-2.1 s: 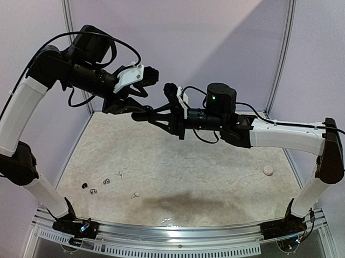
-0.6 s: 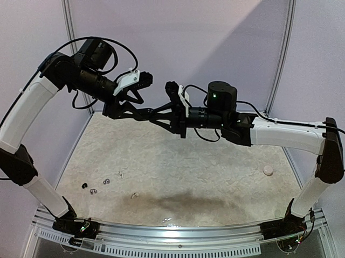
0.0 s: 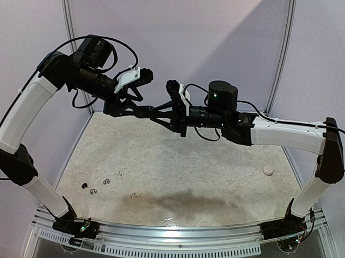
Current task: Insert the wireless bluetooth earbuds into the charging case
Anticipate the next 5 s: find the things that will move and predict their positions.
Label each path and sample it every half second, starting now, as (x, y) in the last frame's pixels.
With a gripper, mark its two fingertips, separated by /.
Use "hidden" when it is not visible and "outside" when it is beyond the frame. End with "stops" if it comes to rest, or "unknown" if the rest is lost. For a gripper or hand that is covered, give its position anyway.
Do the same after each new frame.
black charging case: (144, 112) (144, 114) (143, 117) (143, 117) (146, 118) (148, 119) (149, 120) (149, 121) (150, 121) (151, 120) (150, 117)
black earbud: (85, 185) (85, 185) (85, 185) (85, 185) (85, 185) (85, 185) (85, 185) (85, 186) (86, 186) (87, 186) (98, 125)
robot's left gripper: (141, 100)/(141, 113) (140, 92)/(141, 106) (141, 91)/(142, 109) (135, 85)/(137, 104) (78, 144)/(84, 149) (74, 174)/(80, 180) (77, 176)/(83, 183) (80, 178)/(84, 184) (85, 183)/(86, 186) (87, 185)/(87, 186) (93, 126)/(93, 127)
robot's right gripper: (150, 119)/(152, 113) (149, 123)/(151, 118) (150, 125)/(151, 120) (150, 125)/(151, 120) (151, 126)/(152, 121) (154, 128)/(156, 123) (156, 127)/(157, 122) stops

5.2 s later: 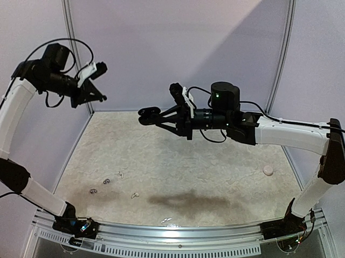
black charging case: (149, 116) (148, 115) (148, 115) (148, 114) (149, 114) (149, 114) (149, 113) (150, 111) (150, 110) (151, 110) (165, 117)
black earbud: (103, 98) (133, 95) (142, 106) (144, 112) (144, 112) (145, 112) (145, 112) hidden hidden hidden hidden
robot's left gripper: (102, 98)/(102, 99) (133, 95)/(133, 95) (141, 107)/(141, 107) (142, 112)/(142, 112) (142, 113)/(142, 113) (143, 111)/(143, 112) (143, 111)/(143, 112) (143, 114)/(142, 114) (141, 104)/(140, 114) (124, 88)/(125, 96) (120, 104)/(128, 115)
robot's right gripper: (157, 123)/(158, 118) (156, 122)/(157, 117) (156, 122)/(157, 117) (156, 122)/(157, 116) (156, 122)/(157, 117) (156, 121)/(157, 116) (156, 120)/(157, 115) (156, 119)/(157, 114) (156, 117)/(158, 112) (156, 119)/(157, 114) (173, 102)/(176, 102)

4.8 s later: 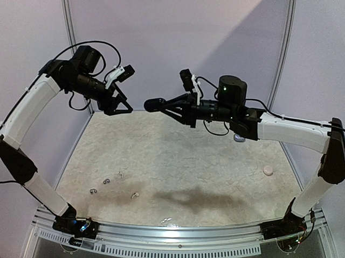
black charging case: (155, 105) (186, 143) (189, 156) (191, 162) stops
blue-purple charging case: (239, 138) (239, 138) (239, 138) (239, 138) (239, 138) (239, 138) (239, 138) (239, 138) (240, 138) (246, 145) (246, 145)
robot's left gripper: (126, 100)/(131, 111) (114, 104)/(123, 116) (113, 104)/(122, 115) (113, 103)/(122, 115) (112, 103)/(121, 115) (113, 102)/(122, 114) (114, 99)/(123, 110) (114, 97)/(123, 108) stops
robot's right gripper: (162, 108)/(164, 105) (188, 143)/(191, 145) (191, 159)/(194, 162) (193, 159)/(203, 165) (220, 118)/(239, 122) (235, 129)/(252, 132) (239, 125)/(252, 137) (238, 130)/(245, 145) (236, 135)/(243, 148) (238, 146)/(248, 158) (245, 131)/(260, 142)

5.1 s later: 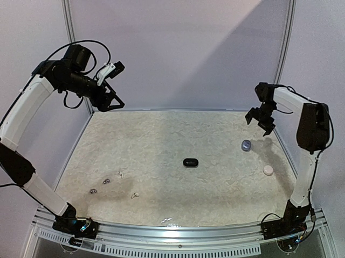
robot's left gripper: (115, 95)/(123, 106) (114, 94)/(123, 105) (114, 94)/(122, 105) (113, 93)/(122, 104) (113, 90)/(121, 102) (109, 82)/(117, 94) (105, 78)/(114, 90) (103, 76)/(111, 88) (101, 75)/(110, 87) (100, 75)/(109, 87) (98, 76)/(107, 87)
robot's right gripper: (249, 124)/(264, 135) (249, 102)/(269, 108) (245, 111)/(264, 114) (239, 120)/(255, 123) (245, 138)/(259, 143) (241, 140)/(253, 147) (241, 138)/(252, 146) (240, 145)/(251, 154) (239, 147)/(248, 156) (241, 142)/(248, 153) (245, 142)/(249, 155)

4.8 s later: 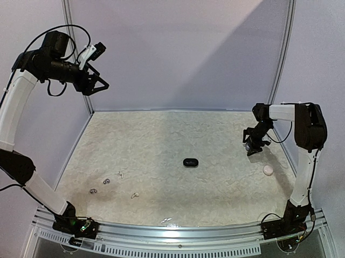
blue-purple charging case: (250, 146) (250, 146) (252, 145) (253, 144) (254, 142) (254, 142) (253, 142) (248, 142) (242, 140) (239, 139) (238, 139)
robot's right gripper: (245, 143)/(249, 155) (246, 142)/(249, 155) (247, 143)/(248, 155) (247, 144)/(247, 155) (244, 111)/(249, 124) (258, 114)/(268, 128) (253, 126)/(261, 141) (249, 130)/(257, 144) (240, 129)/(249, 143) (230, 130)/(240, 144) (230, 132)/(242, 145)

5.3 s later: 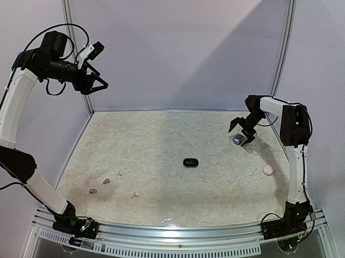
blue-purple charging case: (238, 139) (238, 139) (238, 139) (238, 139) (238, 139) (238, 139) (238, 139) (238, 140) (236, 140) (232, 128) (230, 118)
robot's left gripper: (99, 76)/(107, 86) (99, 76)/(107, 86) (99, 76)/(107, 86) (102, 81)/(111, 92) (106, 106)/(118, 117) (111, 100)/(124, 112) (112, 94)/(126, 107) (107, 87)/(121, 101) (107, 87)/(121, 101) (107, 87)/(121, 101) (113, 90)/(125, 101)
robot's right gripper: (230, 132)/(242, 145) (229, 136)/(243, 147) (233, 132)/(248, 140) (272, 98)/(289, 94) (255, 95)/(270, 92) (238, 128)/(247, 133) (238, 135)/(248, 142) (237, 138)/(244, 146) (235, 137)/(240, 144) (234, 137)/(239, 143) (213, 89)/(221, 95)

